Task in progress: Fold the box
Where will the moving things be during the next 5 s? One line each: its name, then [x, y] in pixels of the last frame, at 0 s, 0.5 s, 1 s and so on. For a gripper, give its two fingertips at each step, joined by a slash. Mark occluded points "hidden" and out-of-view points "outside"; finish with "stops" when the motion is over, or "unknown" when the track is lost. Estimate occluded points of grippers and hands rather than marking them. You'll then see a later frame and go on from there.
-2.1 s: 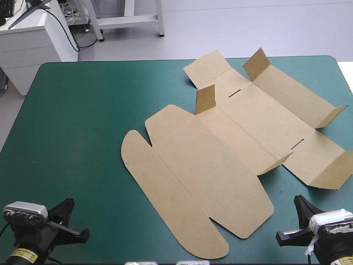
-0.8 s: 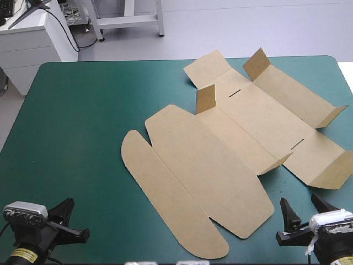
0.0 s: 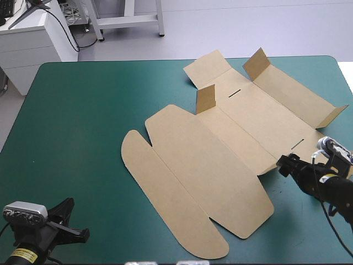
brown cardboard box: [234, 147] [234, 147] [232, 146] [222, 149] [206, 161] [196, 168] [192, 171] [191, 168] stops
right gripper: [282, 171]/[303, 178] [272, 153]/[289, 168] [273, 159]/[284, 167] [266, 158]/[271, 161] [256, 155]/[260, 156] [231, 138]/[234, 138] [212, 126]/[214, 124] [202, 121]/[203, 118] [190, 120]/[191, 114] [182, 129]/[184, 107] [196, 120]/[213, 100]

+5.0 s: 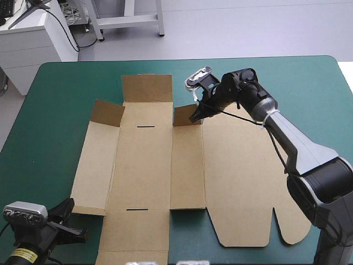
left gripper: [69, 198]/[73, 199] [65, 197]/[76, 199] [57, 190]/[81, 193] [61, 173]/[83, 180] [85, 162]/[88, 177] [79, 161]/[84, 166] [76, 169]/[85, 169] [88, 171]/[99, 171] [93, 180]/[104, 181] [97, 186]/[101, 187] [100, 162]/[102, 163]
right gripper: [195, 120]/[211, 99] [216, 125]/[242, 115] [244, 155]/[266, 148] [267, 182]/[280, 177] [275, 194]/[281, 192] [274, 202]/[277, 200] [271, 209]/[275, 206] [269, 212]/[273, 208] stops

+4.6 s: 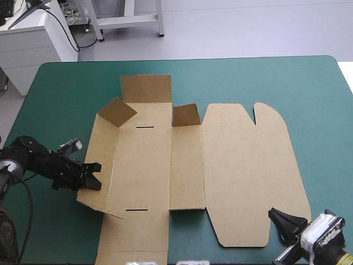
brown cardboard box: [189, 167] [180, 165] [175, 163] [182, 164] [189, 164] [192, 165] stops
left gripper: [98, 187]/[100, 187] [100, 156]/[103, 157] [108, 129]/[110, 131] [129, 113]/[131, 116] [151, 98]/[151, 101] [156, 100]/[156, 103] [157, 106]/[157, 108] stops
right gripper: [269, 212]/[272, 209] [269, 212]/[272, 209] [269, 212]/[272, 209] [269, 212]/[272, 209] [269, 212]/[272, 209] [269, 212]/[272, 209] [269, 212]/[273, 208] [269, 211]/[273, 207] [263, 208]/[277, 200] [259, 174]/[289, 165] [264, 118]/[299, 115]

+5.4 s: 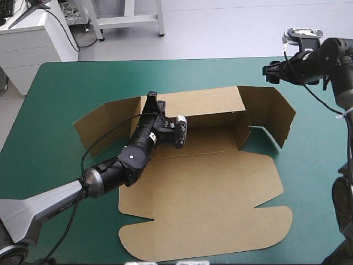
brown cardboard box: [193, 167] [193, 167] [192, 168] [190, 169] [189, 169] [189, 169] [189, 169] [188, 169] [188, 166] [189, 163] [194, 148]
left gripper: [158, 107]/[158, 110] [158, 107]/[158, 110] [158, 107]/[158, 110] [158, 107]/[158, 110] [158, 107]/[158, 110] [158, 107]/[158, 110] [158, 107]/[158, 110] [157, 107]/[157, 109] [162, 105]/[161, 117] [169, 104]/[167, 127] [177, 112]/[174, 136]
right gripper: [270, 79]/[299, 81] [263, 87]/[287, 92] [262, 103]/[277, 106] [260, 119]/[266, 120] [244, 130]/[247, 132] [225, 131]/[234, 134] [224, 131]/[244, 128] [232, 127]/[241, 124] [235, 121]/[239, 120] [236, 116]/[240, 114] [238, 103]/[242, 102]

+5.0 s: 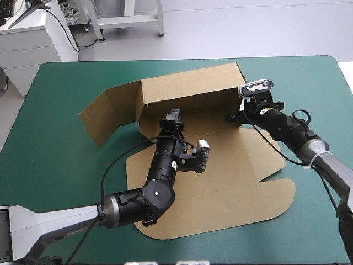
brown cardboard box: [194, 149] [191, 148] [190, 153] [189, 157] [188, 159] [192, 162] [200, 180] [201, 177] [198, 174] stops
left gripper: [177, 110]/[174, 136] [175, 132]/[174, 140] [116, 97]/[116, 101] [62, 96]/[63, 99] [64, 118]/[66, 121] [65, 121]/[66, 124] [65, 118]/[67, 121] stops
right gripper: [238, 103]/[242, 102] [237, 102]/[241, 101] [235, 105]/[239, 104] [234, 107]/[238, 106] [234, 105]/[238, 104] [241, 105]/[244, 105] [243, 125]/[247, 125] [241, 120]/[245, 120] [240, 124]/[245, 124] [234, 108]/[266, 106] [241, 97]/[273, 98]

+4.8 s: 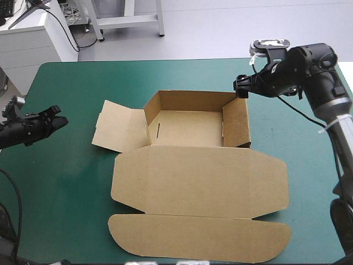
brown cardboard box: [196, 173] [196, 173] [196, 173] [196, 173] [195, 172] [189, 164] [184, 155] [176, 146] [165, 135] [177, 135] [191, 134]
left gripper: [66, 118]/[68, 121] [67, 119]/[68, 122] [67, 119]/[68, 122] [66, 119]/[68, 122] [66, 119]/[68, 122] [66, 119]/[68, 122] [66, 119]/[68, 122] [68, 119]/[70, 122] [81, 119]/[82, 122] [101, 110]/[102, 113] [118, 100]/[119, 103]
right gripper: [241, 96]/[273, 96] [241, 99]/[273, 102] [233, 123]/[265, 125] [233, 130]/[259, 132] [244, 128]/[248, 128] [248, 115]/[252, 115] [251, 101]/[255, 101] [253, 88]/[256, 88] [243, 81]/[246, 80] stops

